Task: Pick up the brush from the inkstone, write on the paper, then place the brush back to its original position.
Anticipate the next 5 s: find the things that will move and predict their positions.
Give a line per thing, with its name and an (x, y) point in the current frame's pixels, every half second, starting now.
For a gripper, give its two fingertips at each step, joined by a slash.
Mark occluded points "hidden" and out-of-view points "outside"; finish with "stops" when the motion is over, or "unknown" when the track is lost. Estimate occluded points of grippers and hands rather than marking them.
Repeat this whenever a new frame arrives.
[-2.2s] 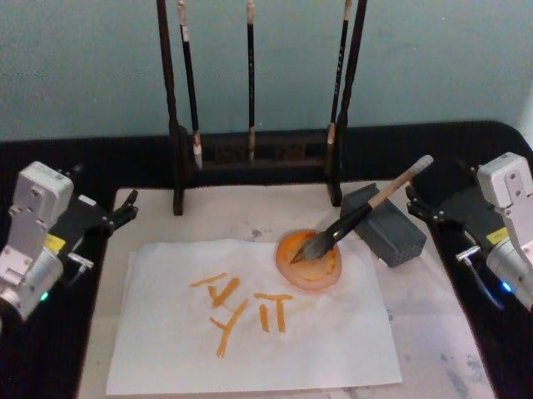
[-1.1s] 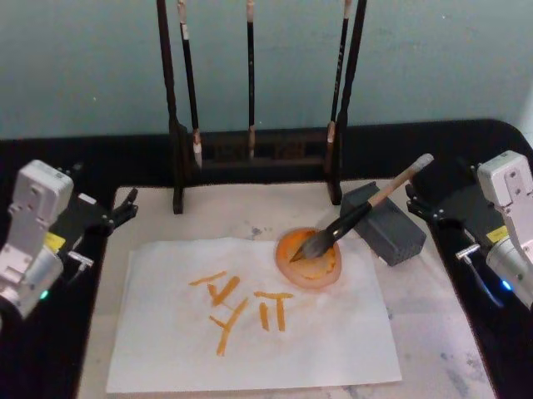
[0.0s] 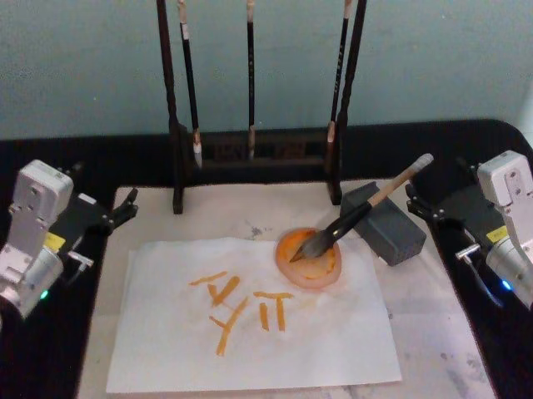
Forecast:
robot's right gripper: (408, 185)/(457, 158) (407, 184)/(456, 159) (412, 179)/(455, 176) (407, 175)/(437, 190) (405, 161)/(429, 185) (392, 156)/(415, 182) (388, 150)/(411, 175) (389, 148)/(411, 174) (385, 148)/(406, 173) (384, 148)/(406, 172) (387, 151)/(402, 168)

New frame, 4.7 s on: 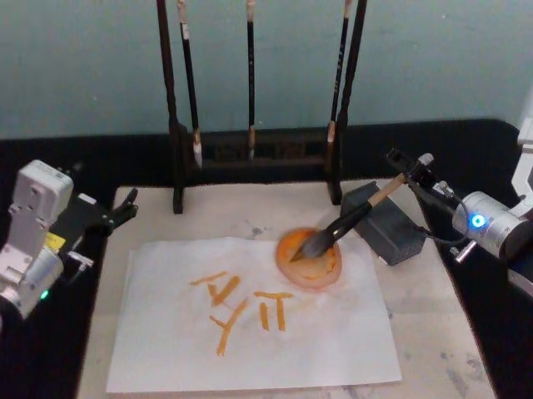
large calligraphy brush with wooden handle: (357, 214) (357, 214) (358, 213) (359, 211) (356, 199) (352, 183) (340, 191) (326, 206) (311, 220) (303, 239) (300, 251)
robot's right gripper: (385, 148)/(405, 171) (389, 154)/(400, 166) (394, 159)/(398, 163) (394, 159)/(398, 163) (398, 132)/(401, 136) (383, 111)/(388, 114) (352, 106)/(359, 104) (319, 126)/(326, 121) (297, 160)/(303, 152) (283, 184)/(289, 175) (279, 199)/(285, 190)

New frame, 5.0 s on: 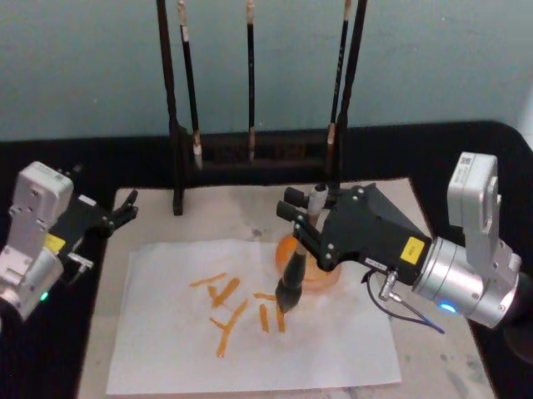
large calligraphy brush with wooden handle: (300, 251) (295, 254) (297, 255) (302, 257) (310, 259) (321, 257) (327, 247) (332, 221) (348, 195) (359, 189) (361, 194)
robot's right gripper: (279, 199)/(285, 190) (274, 202)/(279, 193) (274, 205)/(280, 196) (280, 209)/(286, 200) (289, 215)/(294, 206) (301, 214)/(307, 204) (310, 206)/(316, 196) (318, 167)/(325, 158) (364, 117)/(370, 113) (387, 113)/(392, 115) (397, 128)/(402, 131)

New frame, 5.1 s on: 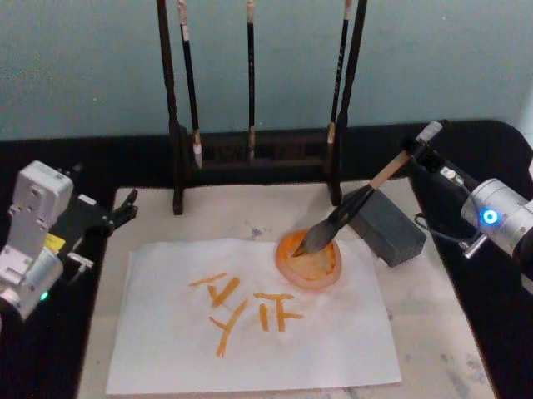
large calligraphy brush with wooden handle: (361, 195) (361, 195) (356, 198) (355, 201) (353, 203) (353, 204) (354, 209) (355, 211) stops
robot's right gripper: (397, 129)/(401, 133) (396, 134)/(400, 138) (391, 139)/(395, 143) (389, 144)/(393, 147) (387, 145)/(391, 149) (387, 146)/(391, 150) (381, 141)/(393, 153) (376, 136)/(399, 158) (375, 136)/(400, 158) (377, 139)/(401, 162) (380, 144)/(404, 167)

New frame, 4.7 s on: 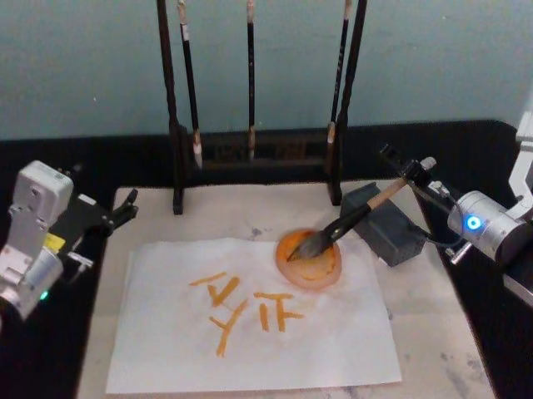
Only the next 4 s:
robot's right gripper: (379, 142)/(402, 165) (381, 145)/(404, 168) (387, 150)/(410, 173) (406, 165)/(429, 190) (411, 161)/(438, 179) (359, 180)/(405, 160) (352, 193)/(398, 167) stops

